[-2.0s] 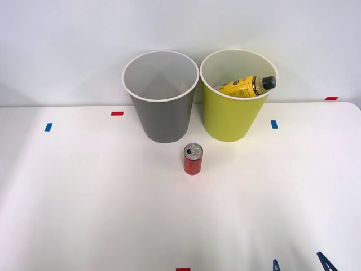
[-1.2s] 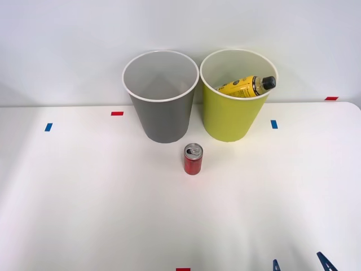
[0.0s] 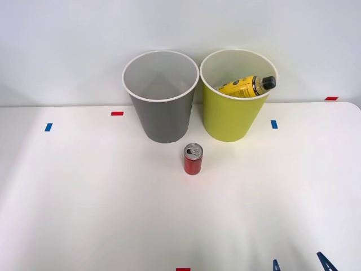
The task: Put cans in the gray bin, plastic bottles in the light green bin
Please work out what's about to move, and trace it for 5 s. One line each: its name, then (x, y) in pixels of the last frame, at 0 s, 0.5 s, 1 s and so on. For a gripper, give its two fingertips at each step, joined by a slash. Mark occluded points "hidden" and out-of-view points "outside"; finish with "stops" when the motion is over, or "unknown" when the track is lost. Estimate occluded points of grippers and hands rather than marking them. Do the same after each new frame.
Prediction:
robot's right gripper: (279, 262)/(319, 256) (279, 262)/(319, 256) (271, 260)/(310, 253) (243, 241)/(283, 228) (214, 215)/(251, 200) (189, 187)/(223, 174) (180, 177)/(213, 164) (178, 166)/(210, 154) (175, 160)/(207, 149) (177, 159)/(208, 149) (184, 154)/(198, 150)

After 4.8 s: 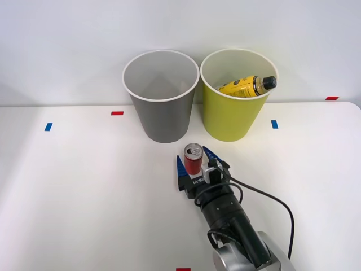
red soda can: (193, 159) (193, 160) (189, 158) (183, 139) (177, 109) (169, 75) (161, 57) (159, 48) hidden hidden hidden
robot's right gripper: (179, 157)/(203, 148) (190, 152)/(191, 152) (187, 150)/(187, 150) (177, 132)/(178, 132) (171, 98)/(171, 97) (163, 60)/(164, 60) (154, 39)/(155, 39) (153, 35)/(156, 35) (136, 39)/(172, 32) (146, 61)/(186, 47) (183, 104)/(223, 88)

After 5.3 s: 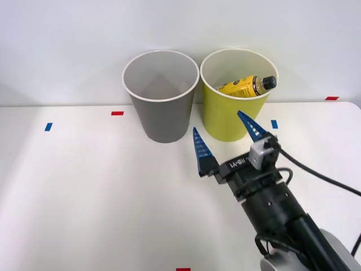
robot's right gripper: (197, 128)/(237, 113) (225, 176)/(265, 164) (248, 205)/(290, 194) (248, 206)/(290, 199) (247, 223)/(290, 214) (257, 252)/(304, 246) stops

